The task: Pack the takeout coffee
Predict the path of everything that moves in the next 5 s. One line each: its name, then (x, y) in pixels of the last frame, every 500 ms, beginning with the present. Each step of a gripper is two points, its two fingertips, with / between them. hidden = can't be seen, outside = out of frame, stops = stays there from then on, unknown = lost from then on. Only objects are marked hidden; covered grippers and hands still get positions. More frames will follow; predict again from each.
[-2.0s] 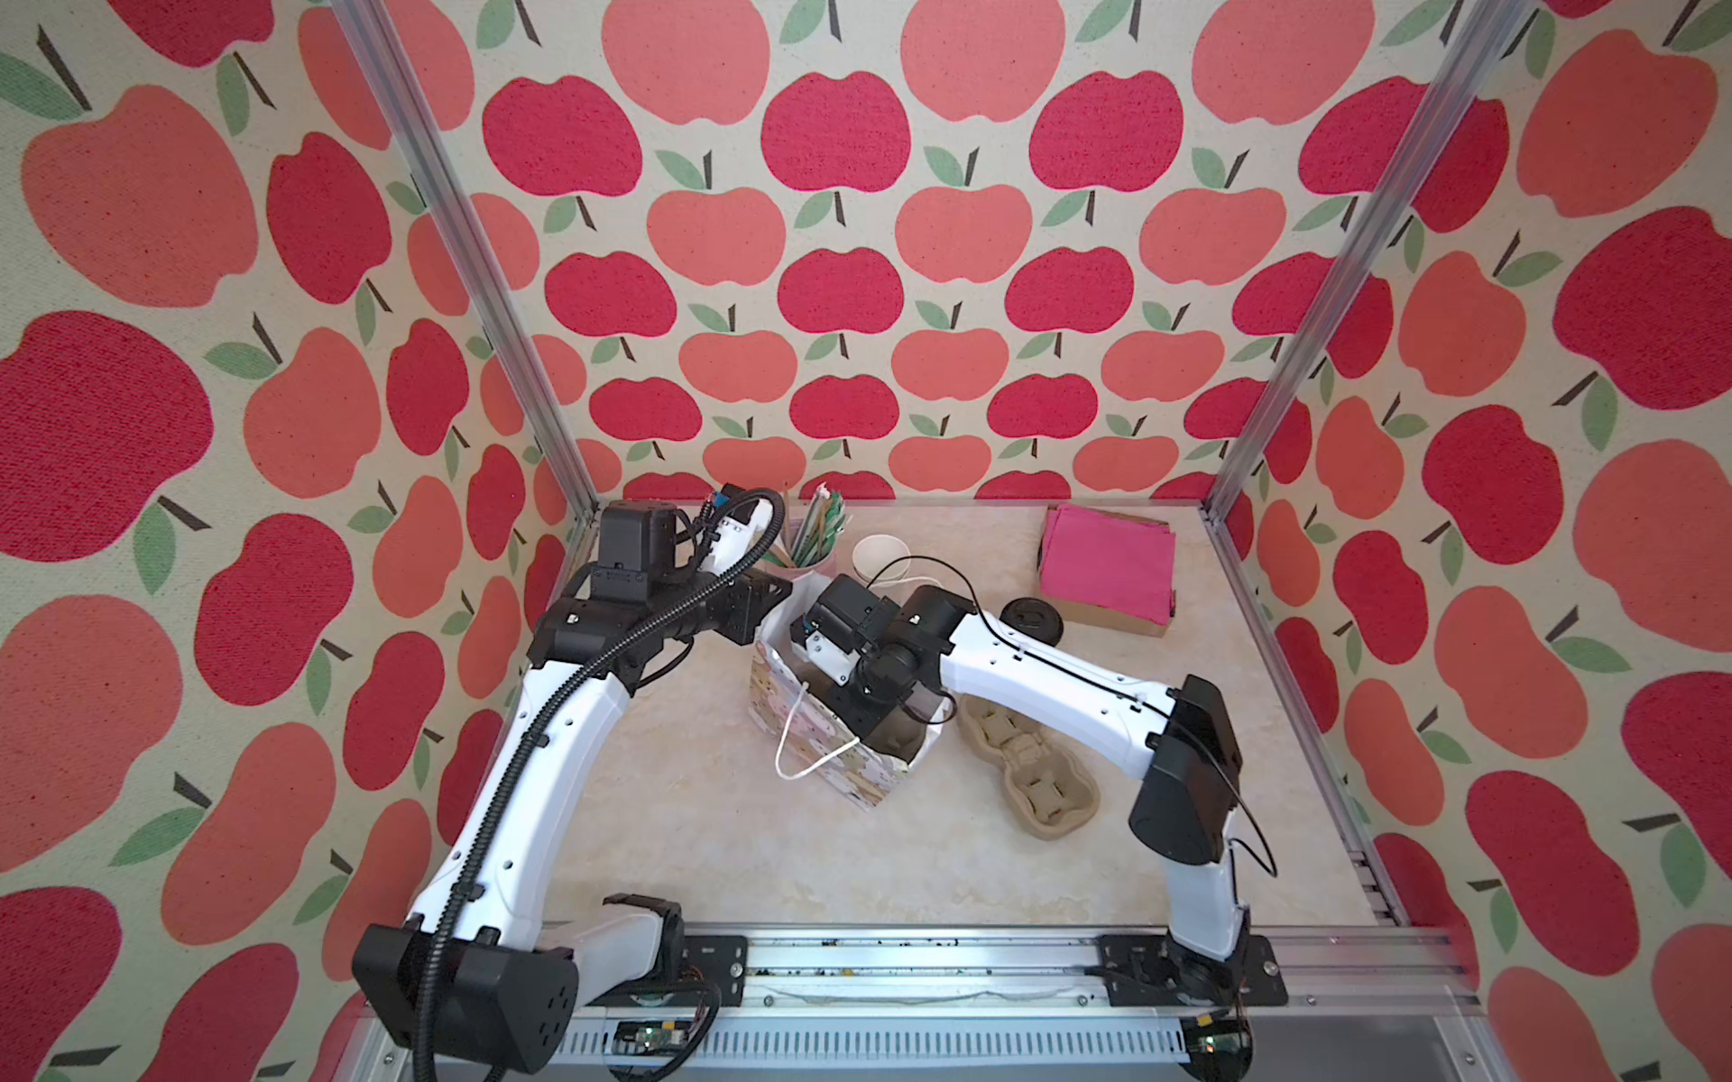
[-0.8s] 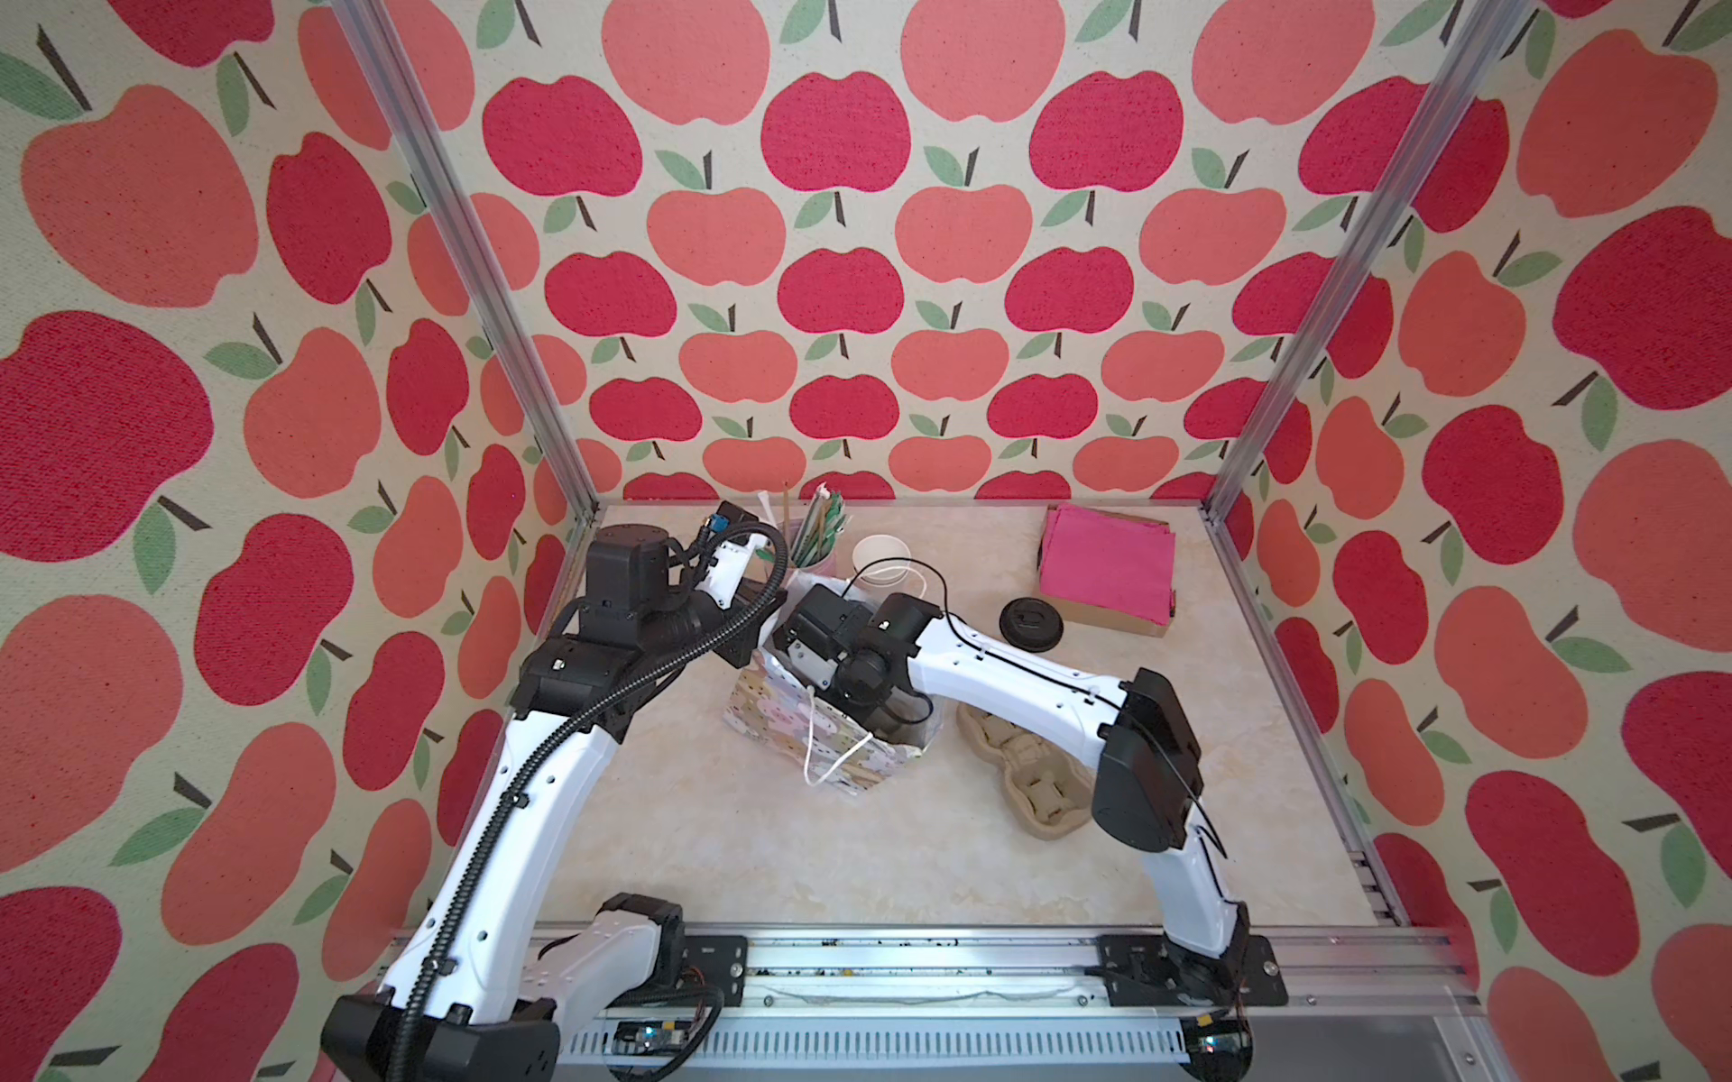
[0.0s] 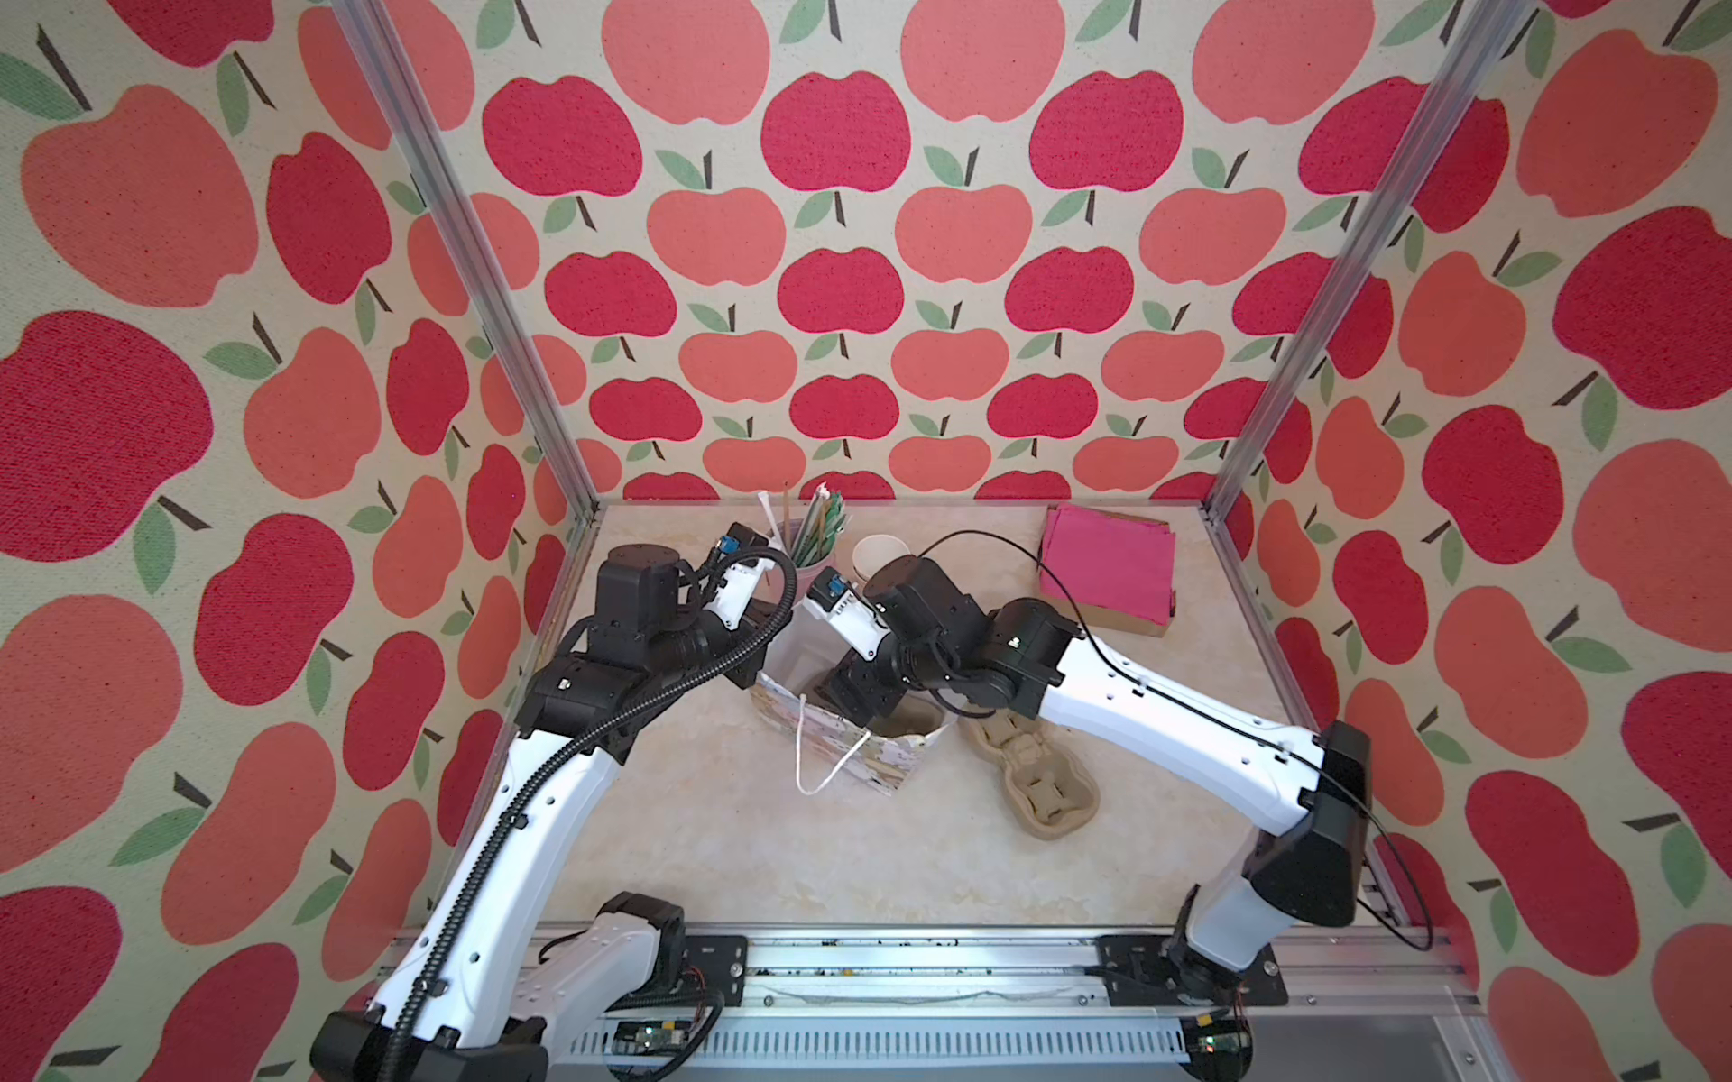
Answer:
brown pulp cup carrier: (871, 706) (869, 712) (842, 702) (823, 690) stops
robot's right gripper: (817, 689)/(857, 639) (843, 658)/(889, 597) (865, 669)/(904, 616) (877, 666)/(884, 656) (863, 677)/(883, 646) (848, 685)/(858, 664) (835, 738)/(840, 727) (822, 736)/(836, 716) (836, 741)/(847, 727) (851, 742)/(860, 729) (860, 744)/(868, 734)

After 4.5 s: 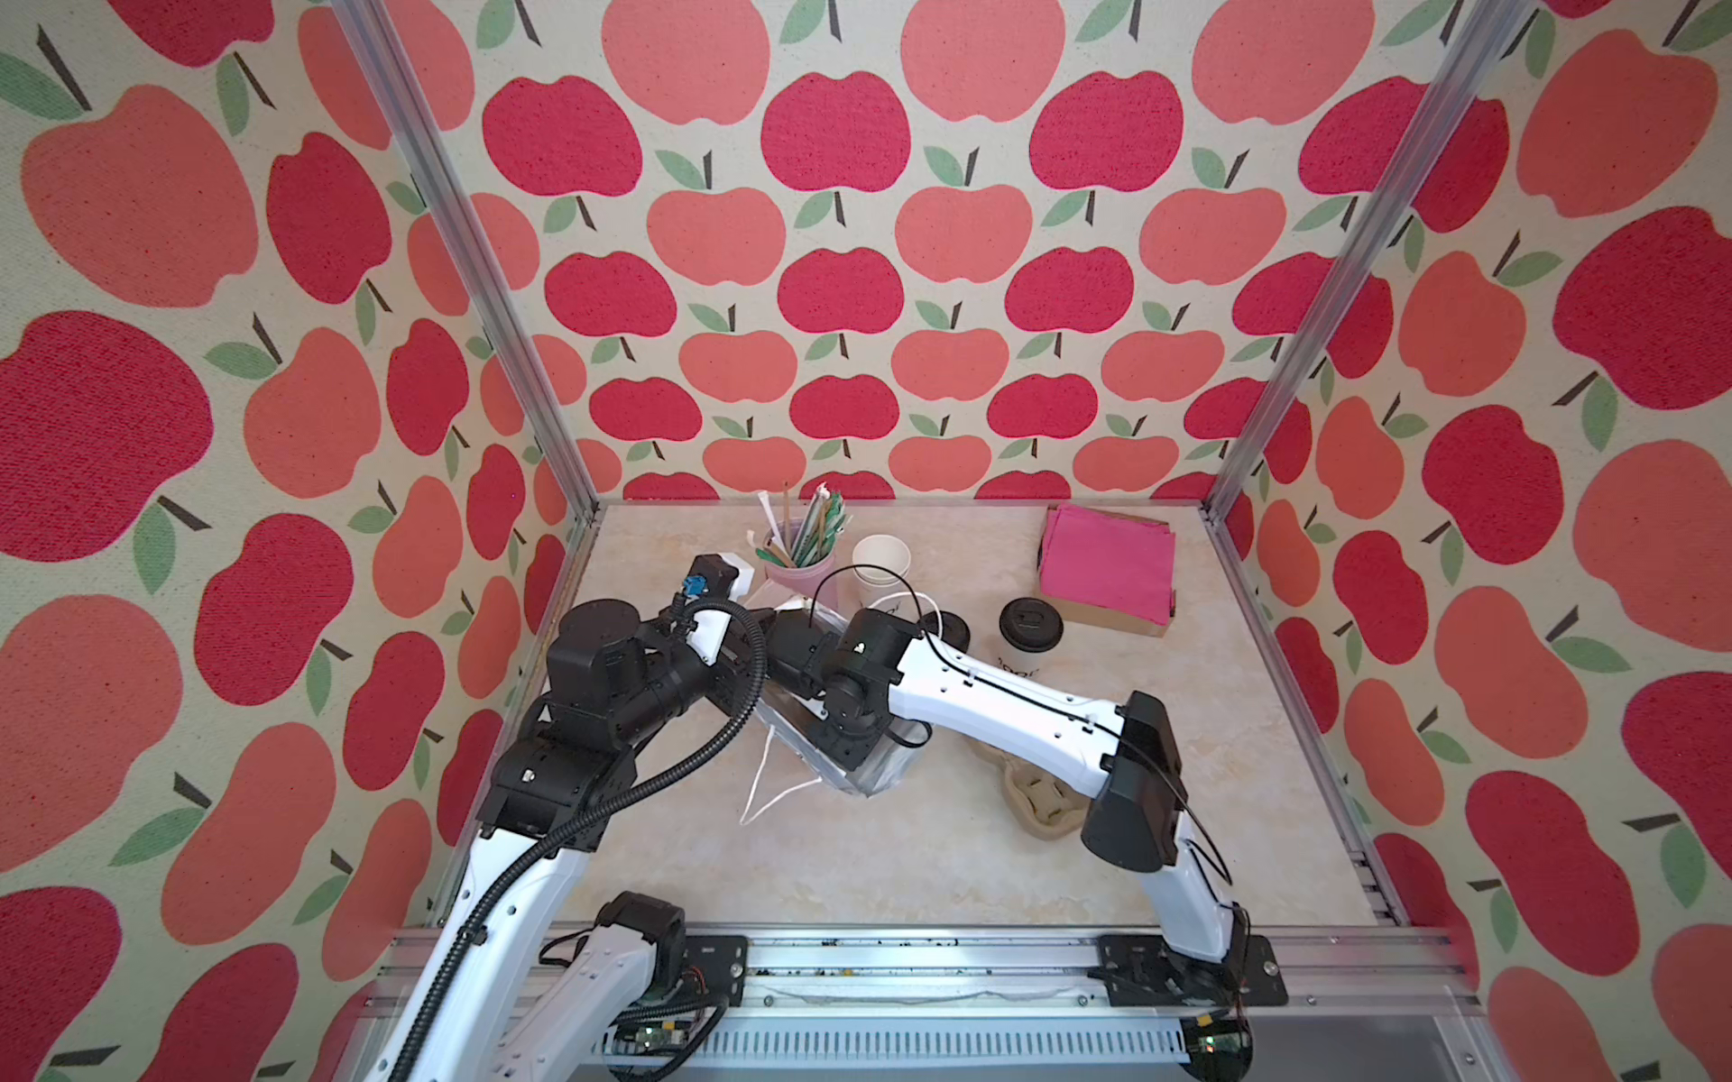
patterned paper gift bag: (831, 684) (829, 687) (828, 690) (828, 676) (825, 679) (826, 677) (832, 690) (813, 680) (810, 697) (820, 679) (777, 670)
brown pulp cup carrier: (815, 687) (815, 688) (815, 690) (815, 682) (809, 674) (807, 674) (810, 675) (789, 653) (792, 674) (815, 684) hidden
robot's left gripper: (772, 613)/(774, 615) (772, 614)/(775, 616) (773, 614)/(776, 616) (767, 614)/(769, 616) (759, 619)/(761, 621) (758, 622)/(761, 624) (771, 619)/(773, 620) (775, 618)/(777, 619) (760, 601)/(763, 602) (729, 585)/(731, 585) (671, 607)/(677, 604)
robot's right gripper: (851, 742)/(860, 729) (860, 744)/(868, 734) (845, 746)/(854, 735) (841, 729)/(861, 700) (813, 730)/(847, 677) (806, 695)/(858, 628) (851, 666)/(911, 598) (857, 701)/(899, 644) (851, 687)/(903, 622) (892, 623)/(958, 563) (918, 610)/(983, 567)

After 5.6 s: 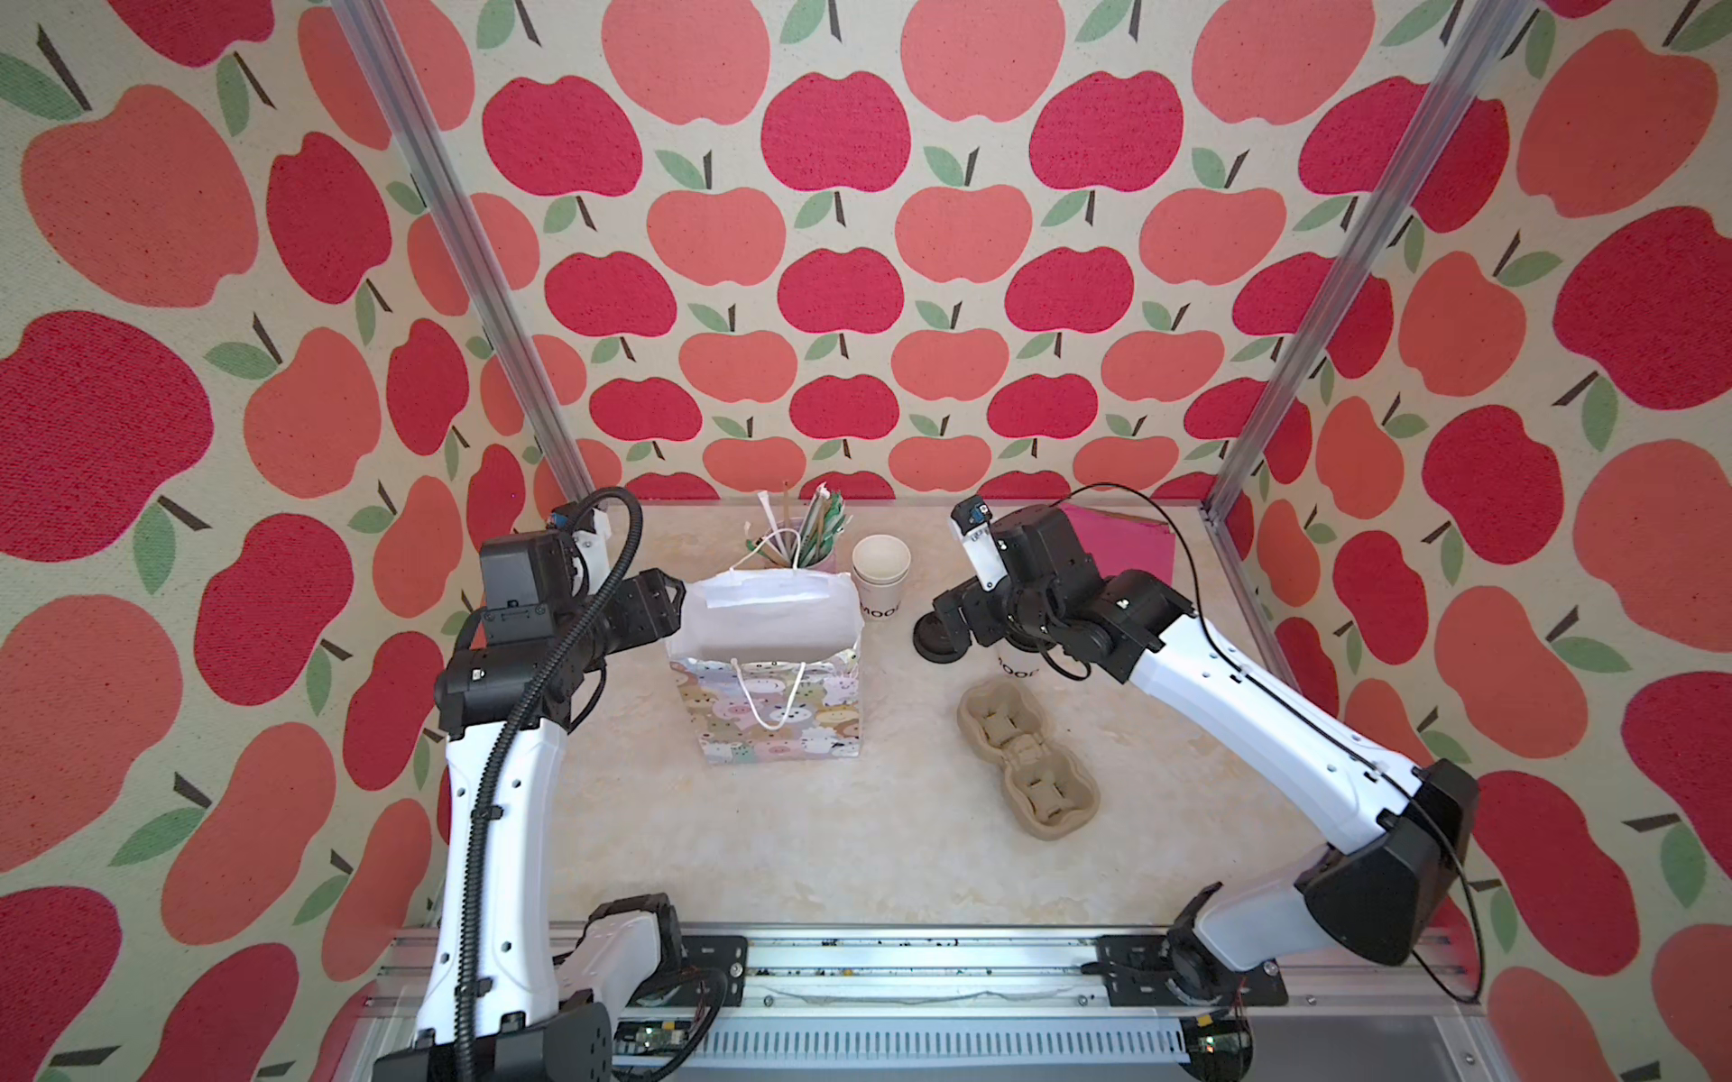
patterned paper gift bag: (768, 668) (768, 668) (768, 668) (773, 668) (795, 685) (812, 696) stops
robot's left gripper: (630, 603)/(682, 588) (645, 626)/(691, 613) (667, 635)/(701, 628) (694, 633)/(696, 632) (725, 626)/(727, 626) (752, 630)/(754, 630) stops
robot's right gripper: (937, 606)/(1000, 570) (947, 611)/(1009, 575) (957, 610)/(1021, 575) (971, 608)/(1035, 575) (1010, 600)/(1077, 574) (1031, 590)/(1096, 574) (1015, 612)/(1075, 594) (1007, 623)/(1060, 605) stops

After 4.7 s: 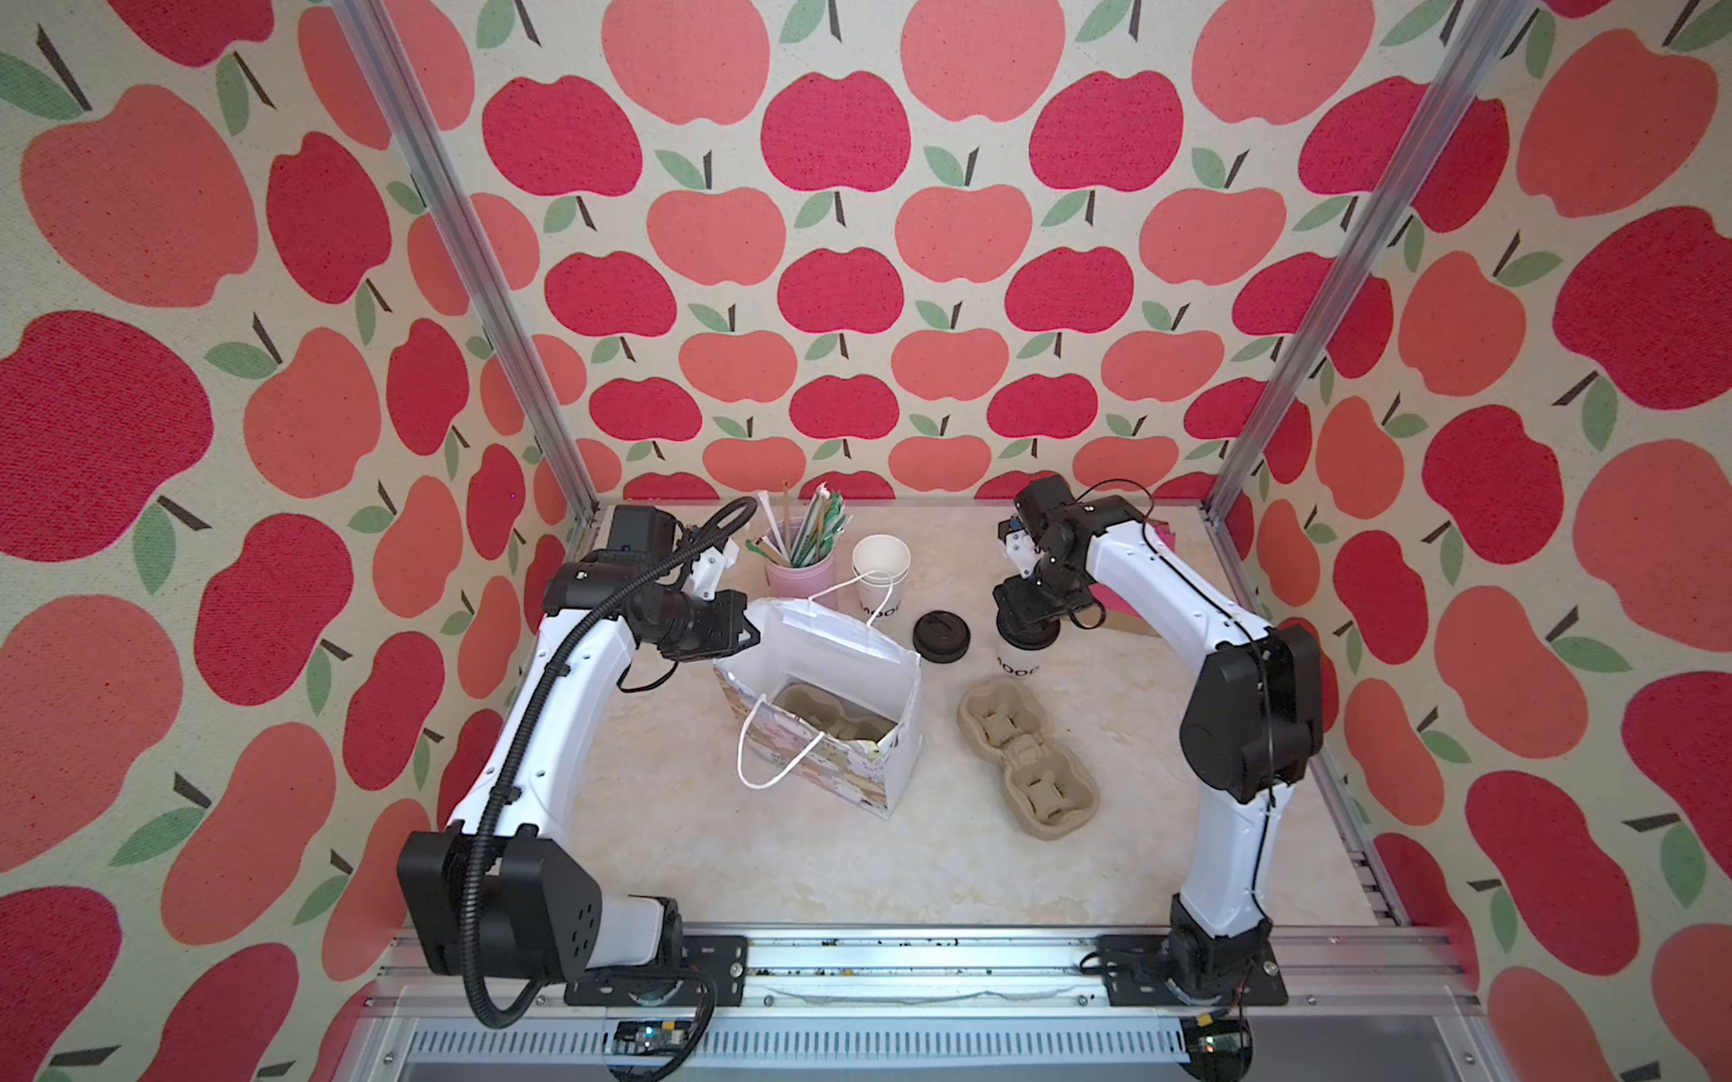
coffee cup with black lid: (1026, 636) (1026, 636) (1026, 636) (1026, 636) (1027, 637) (1035, 630) (1030, 602) (999, 575) (965, 571) (929, 579) (872, 622)
robot's right gripper: (1005, 627)/(1050, 612) (1007, 629)/(1051, 614) (1007, 630)/(1052, 615) (1009, 630)/(1051, 616) (1010, 629)/(1051, 615) (1020, 634)/(1061, 620) (1014, 591)/(1059, 573) (985, 576)/(1031, 550) (956, 574)/(999, 540) (934, 587)/(972, 547) (884, 630)/(914, 580)

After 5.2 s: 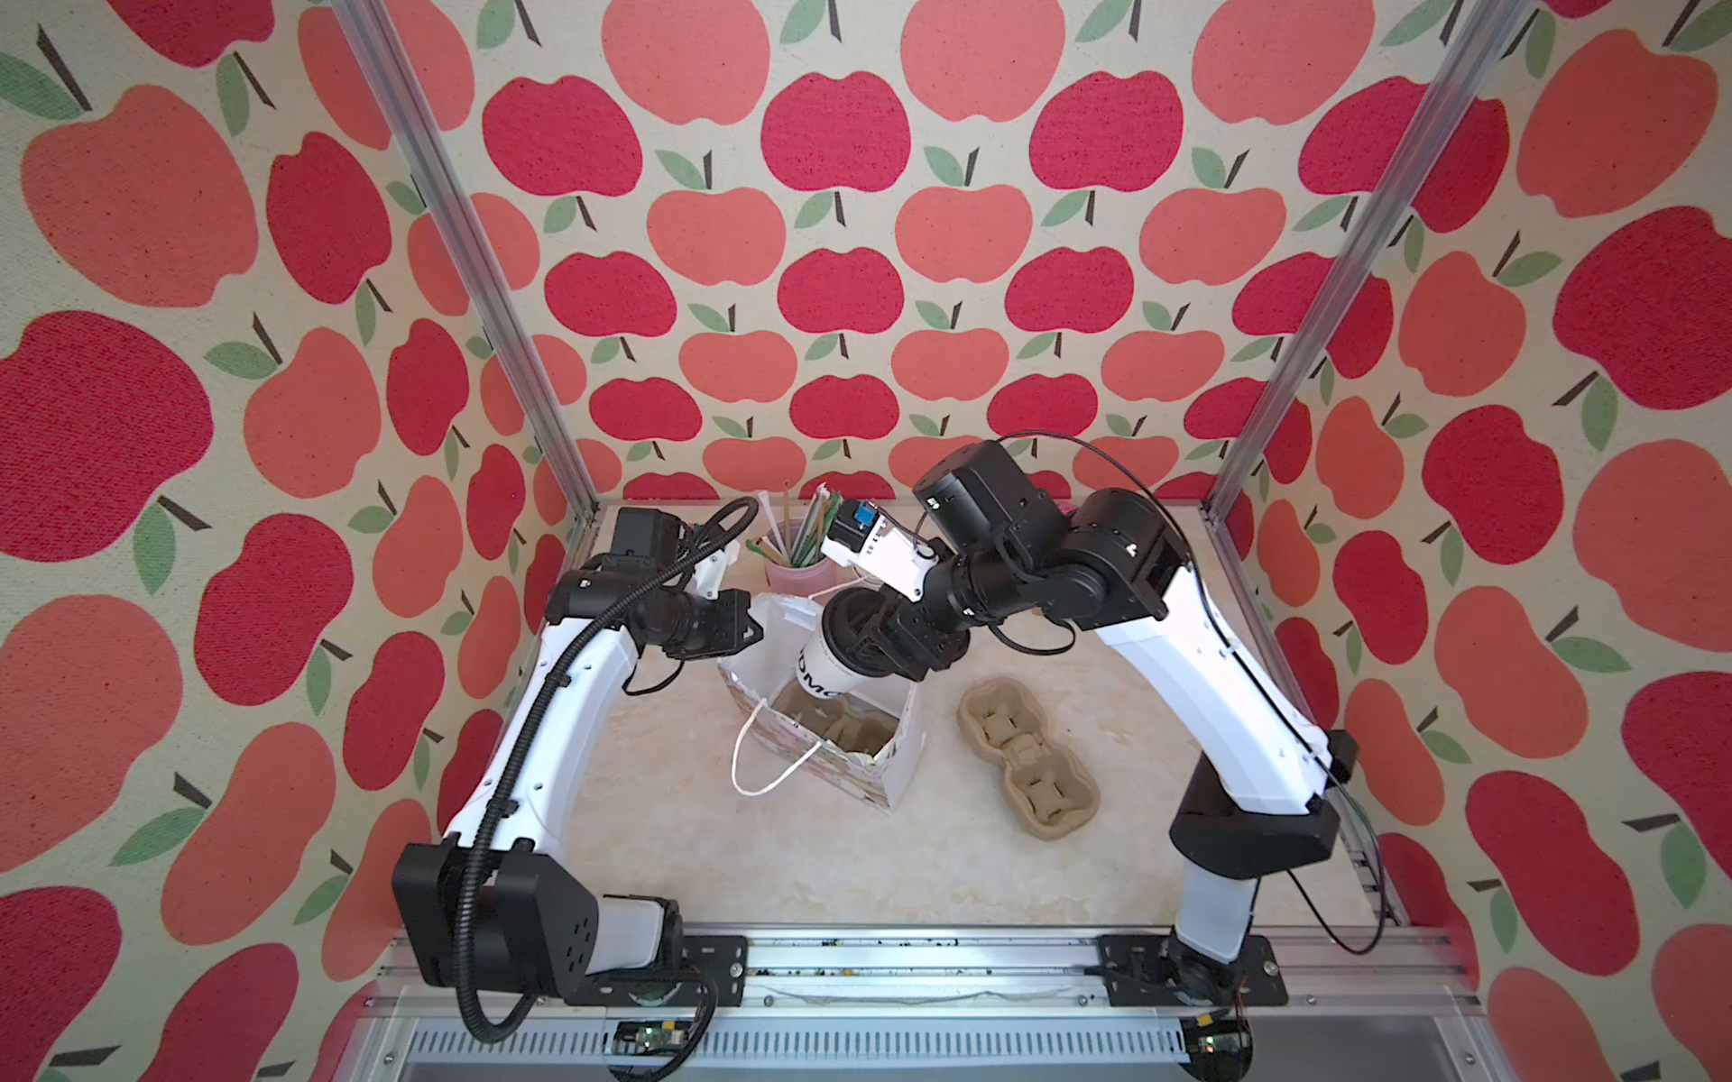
coffee cup with black lid: (850, 644) (839, 682) (850, 706) (857, 713) stops
robot's right gripper: (852, 654)/(879, 604) (833, 689)/(859, 639) (837, 713)/(862, 667) (853, 731)/(875, 685) (858, 733)/(879, 687) (856, 741)/(877, 697) (857, 745)/(877, 702) (857, 749)/(877, 705) (856, 747)/(877, 704) (858, 745)/(879, 701) (864, 743)/(887, 694)

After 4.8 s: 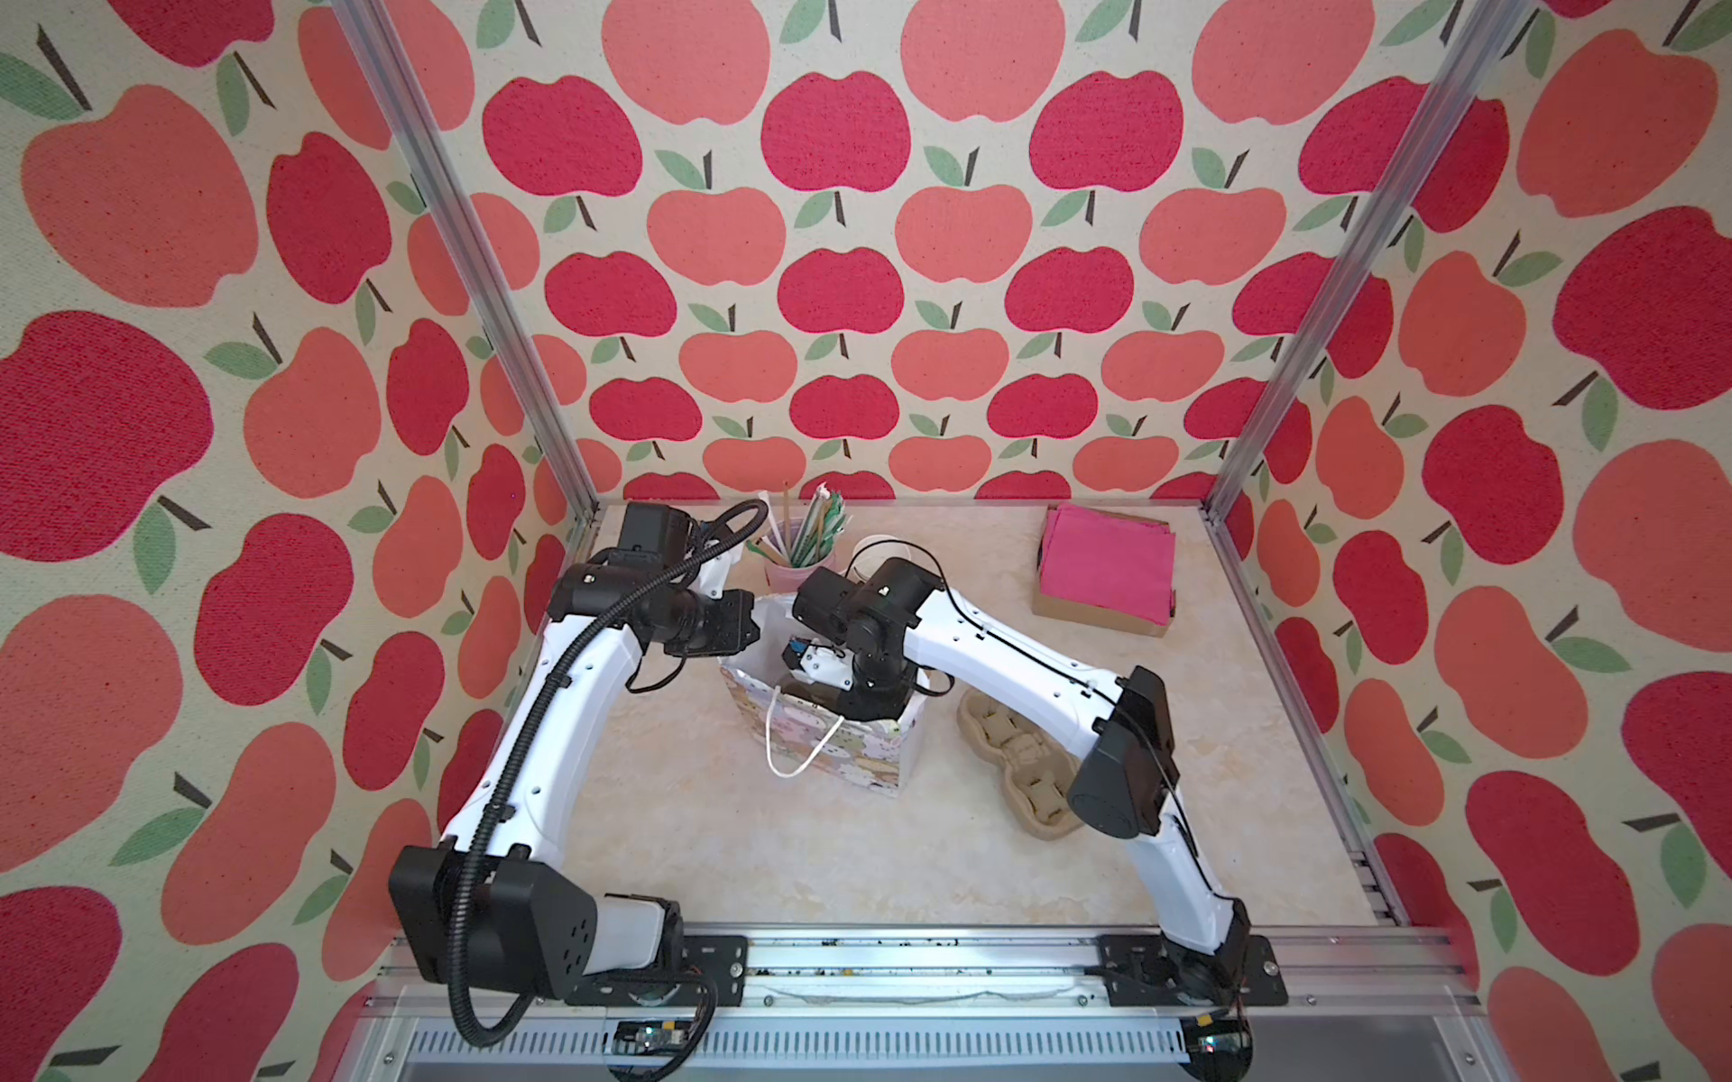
robot's left gripper: (755, 634)/(757, 634) (753, 635)/(755, 635) (753, 635)/(756, 635) (756, 631)/(759, 632) (758, 632)/(760, 632) (757, 630)/(759, 630) (754, 630)/(757, 631) (755, 632)/(757, 632) (754, 637)/(756, 638) (744, 632)/(760, 635) (691, 607)/(745, 612)
robot's right gripper: (862, 743)/(884, 696) (861, 738)/(887, 683) (848, 725)/(879, 661) (843, 723)/(875, 660) (832, 712)/(866, 650) (830, 711)/(863, 648) (850, 710)/(870, 670) (842, 687)/(852, 668) (848, 661)/(851, 655) (868, 629)/(885, 604) (926, 576)/(969, 544)

